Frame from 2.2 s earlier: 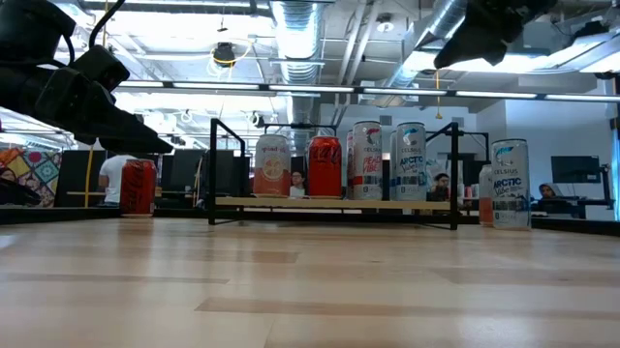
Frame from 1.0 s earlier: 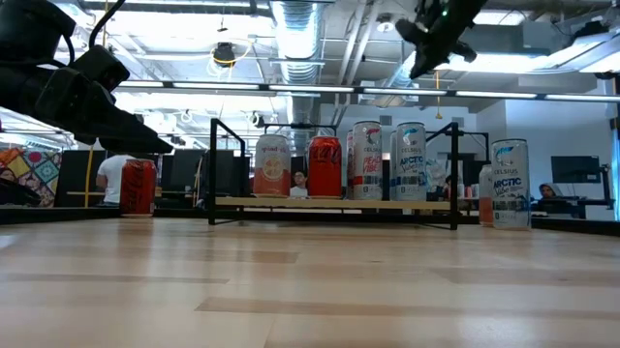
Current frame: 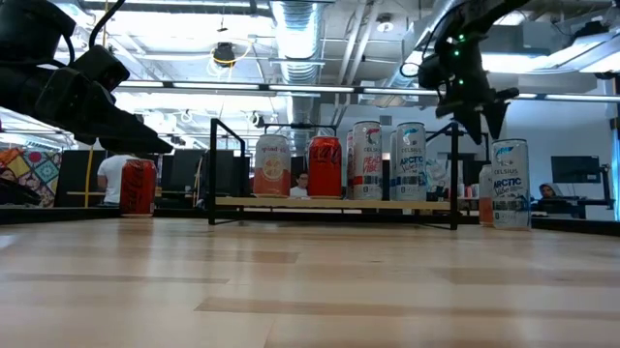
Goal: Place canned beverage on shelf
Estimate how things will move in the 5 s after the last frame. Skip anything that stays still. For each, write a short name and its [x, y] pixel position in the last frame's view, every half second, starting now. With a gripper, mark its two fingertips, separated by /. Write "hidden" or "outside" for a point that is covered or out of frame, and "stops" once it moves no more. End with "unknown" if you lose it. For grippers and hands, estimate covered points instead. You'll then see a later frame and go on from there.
pink and white Spindrift can: [496, 195] [496, 195] [496, 195] [496, 195] [496, 195] [496, 195] [494, 195] [484, 196] [478, 196] stops
white and blue Celsius can: [511, 185] [511, 185] [511, 185] [511, 185] [511, 185] [510, 185] [508, 186] [501, 195] [494, 207] [496, 213] [499, 214]
robot's right gripper: [478, 151]/[494, 146] [465, 171]/[491, 167] [470, 173]/[494, 170] [468, 154]/[498, 148] [467, 152]/[501, 149] [473, 167]/[507, 163] [470, 187]/[505, 185] [459, 189]/[493, 190] [465, 207]/[498, 204] [455, 201]/[488, 200] [447, 163]/[478, 169]

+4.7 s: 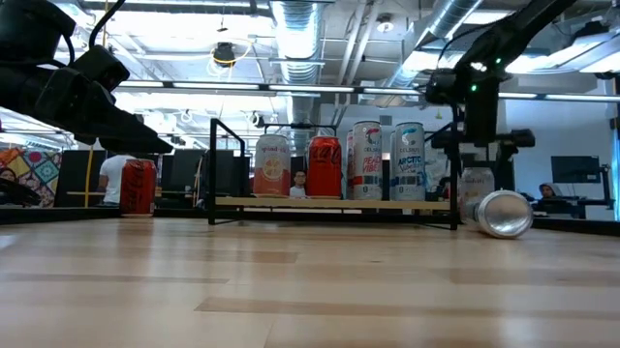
pink and white Spindrift can: [478, 196] [478, 196] [478, 196] [480, 196] [496, 192] [517, 180] [502, 153] [446, 126] [346, 118] [298, 139] [285, 152]
white and blue Celsius can: [499, 214] [500, 214] [501, 214] [503, 214] [502, 214] [501, 214] [485, 213] [443, 212] stops
robot's right gripper: [454, 185]/[486, 187] [453, 163]/[484, 167] [456, 182]/[487, 181] [460, 185]/[488, 184] [472, 178]/[501, 175] [487, 162]/[518, 156] [482, 133]/[514, 134] [431, 90]/[458, 102] [334, 86]/[358, 93] [271, 118]/[294, 127] [272, 121]/[295, 130]

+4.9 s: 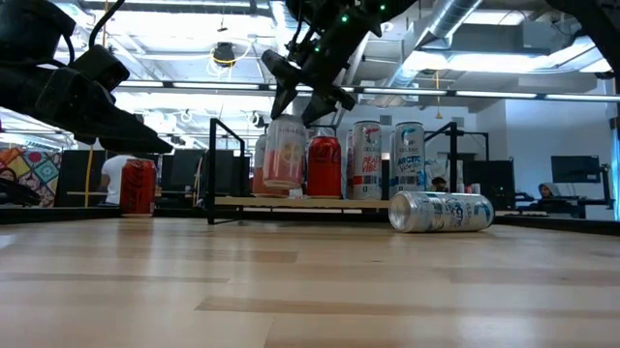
robot's right gripper: [272, 120]/[295, 128] [271, 122]/[294, 131] [272, 123]/[294, 131] [269, 120]/[297, 130] [277, 86]/[304, 97] [320, 141]/[333, 139] [310, 152]/[310, 152] [301, 164]/[301, 165] [295, 165]/[295, 165] [298, 169]/[298, 169] [299, 158]/[299, 158]

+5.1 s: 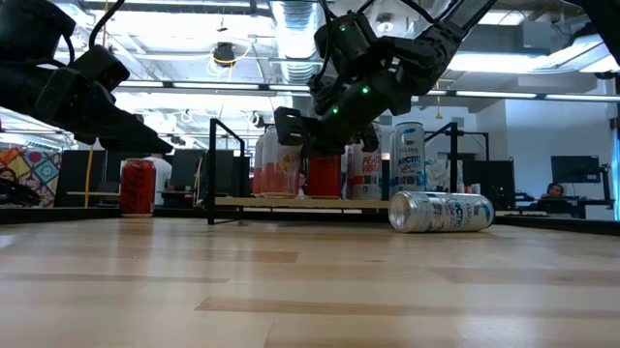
robot's right gripper: [299, 158]/[299, 158] [291, 159]/[291, 159] [289, 157]/[290, 158] [290, 157]/[290, 157] [287, 155]/[287, 155] [290, 156]/[291, 156] [354, 120]/[354, 120] [402, 70]/[401, 70] [391, 79]/[392, 79] [402, 69]/[403, 70] [410, 68]/[410, 69]

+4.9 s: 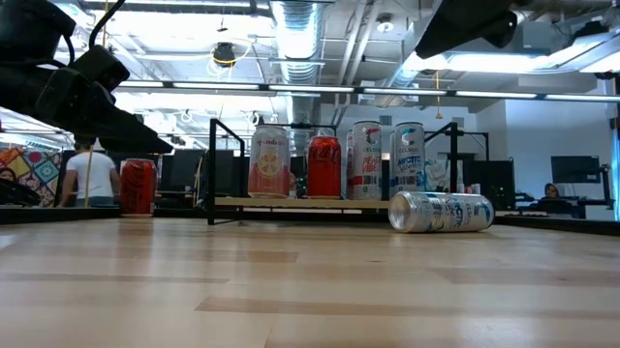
robot's right gripper: [412, 68]/[413, 69] [403, 74]/[403, 75] [384, 74]/[385, 75] [380, 74]/[381, 75] [381, 75]/[382, 76] [437, 117]/[437, 119] [577, 105]/[579, 107] [617, 84]/[618, 85] [522, 60]/[525, 63] [399, 67]/[403, 71] [358, 79]/[361, 87]

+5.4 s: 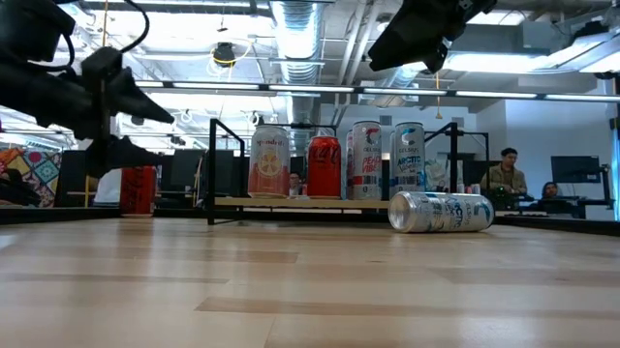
robot's left gripper: [166, 156]/[170, 122] [171, 109]/[180, 73] [155, 81]/[182, 84] [149, 122]/[177, 128] [131, 143]/[150, 156] [143, 152]/[160, 156] [144, 155]/[158, 157] [133, 167]/[142, 171] [134, 167]/[141, 171] [135, 168]/[140, 171] [128, 167]/[127, 172]
robot's right gripper: [364, 68]/[366, 78] [368, 75]/[369, 84] [369, 73]/[369, 82] [381, 56]/[380, 67] [392, 46]/[389, 58] [389, 73]/[388, 81] [389, 74]/[388, 82] [395, 81]/[393, 88] [395, 82]/[394, 89] [396, 88]/[395, 94] [402, 95]/[401, 100]

